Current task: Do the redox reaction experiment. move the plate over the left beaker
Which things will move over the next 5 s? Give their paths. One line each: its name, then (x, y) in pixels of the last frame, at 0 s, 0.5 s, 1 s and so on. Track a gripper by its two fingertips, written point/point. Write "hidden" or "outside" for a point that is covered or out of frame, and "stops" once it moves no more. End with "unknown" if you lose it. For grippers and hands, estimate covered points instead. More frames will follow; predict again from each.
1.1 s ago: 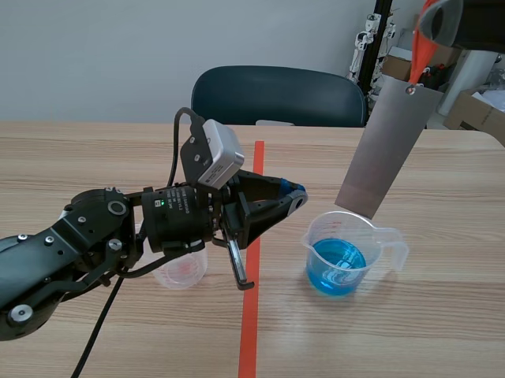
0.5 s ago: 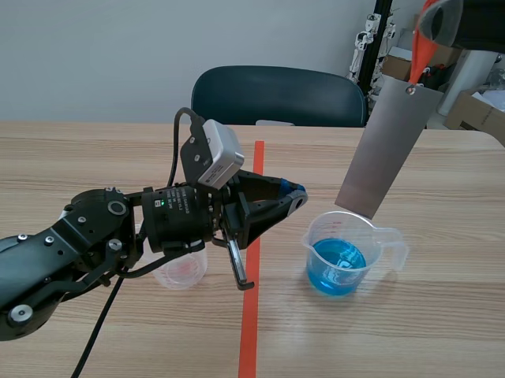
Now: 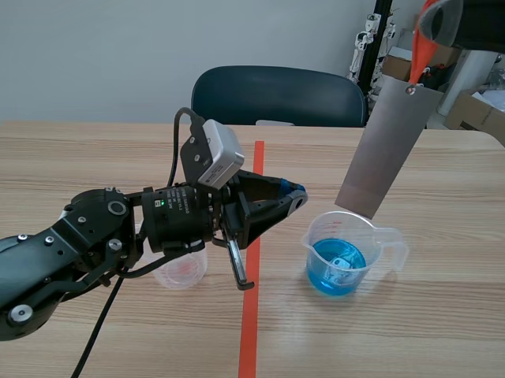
metal plate with orange ribbon: (387, 145) (383, 145) (379, 146) (353, 146) (316, 139) (274, 131) (232, 134) (194, 142) (166, 155) (150, 157) (141, 159)
robot's left gripper: (302, 197)/(302, 197) (250, 195)/(254, 204) (126, 225)/(132, 270) (15, 285)/(9, 367) outside outside outside outside stops
robot's right gripper: (437, 13)/(437, 13) (437, 13)/(437, 13) (431, 14)/(431, 14) (396, 7)/(396, 6) (336, 19)/(336, 19) outside (230, 15)/(231, 14) (181, 13)/(182, 13) (153, 37)/(154, 37) (110, 40)/(111, 40) (113, 42)/(115, 42)

